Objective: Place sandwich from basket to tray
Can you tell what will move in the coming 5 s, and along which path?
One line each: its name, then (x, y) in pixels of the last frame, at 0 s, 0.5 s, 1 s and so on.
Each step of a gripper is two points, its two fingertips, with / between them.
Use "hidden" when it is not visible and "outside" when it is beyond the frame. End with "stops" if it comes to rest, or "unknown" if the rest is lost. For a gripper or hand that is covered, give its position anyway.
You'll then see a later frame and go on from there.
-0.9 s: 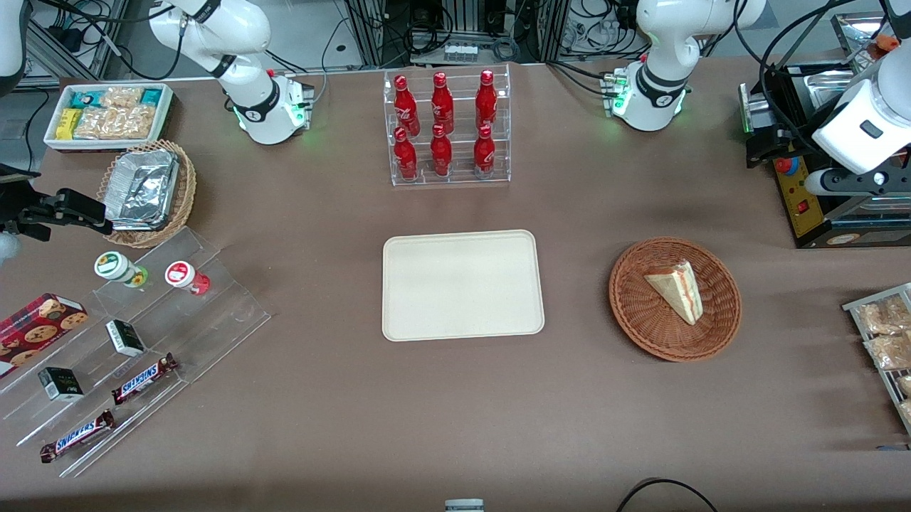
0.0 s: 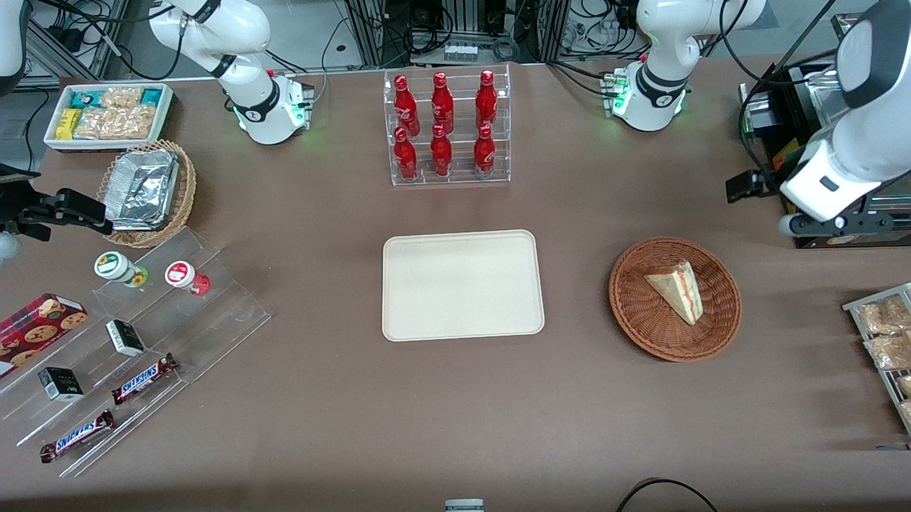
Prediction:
triangular sandwich: (678, 290) (678, 290) (678, 290) (678, 290) (678, 290) (678, 290) (678, 290) (682, 284) (658, 279) (588, 285) (518, 297)
gripper: (731, 199)/(785, 197) (711, 238)/(756, 227) (692, 267)/(728, 247) (685, 285)/(714, 261) (675, 287)/(704, 262) (667, 290)/(695, 266) (663, 288)/(686, 268) (679, 272)/(685, 267) (660, 261)/(666, 257) (582, 261)/(588, 258) (507, 271)/(514, 270)

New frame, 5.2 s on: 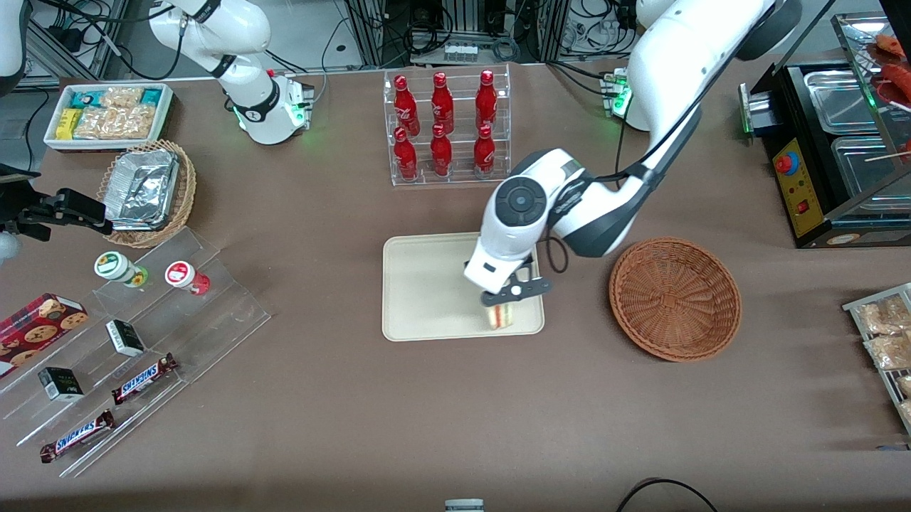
triangular sandwich: (497, 302) (487, 298) (477, 295) (468, 291) stops
gripper: (490, 277)/(496, 276) (462, 274)/(469, 273) (467, 272)/(473, 271) (468, 272)/(474, 271) (467, 271)/(473, 270) (463, 270)/(477, 269) (449, 272)/(486, 269) (447, 260)/(489, 256) (497, 290)/(542, 277) (567, 310)/(611, 290) (631, 288)/(679, 273)

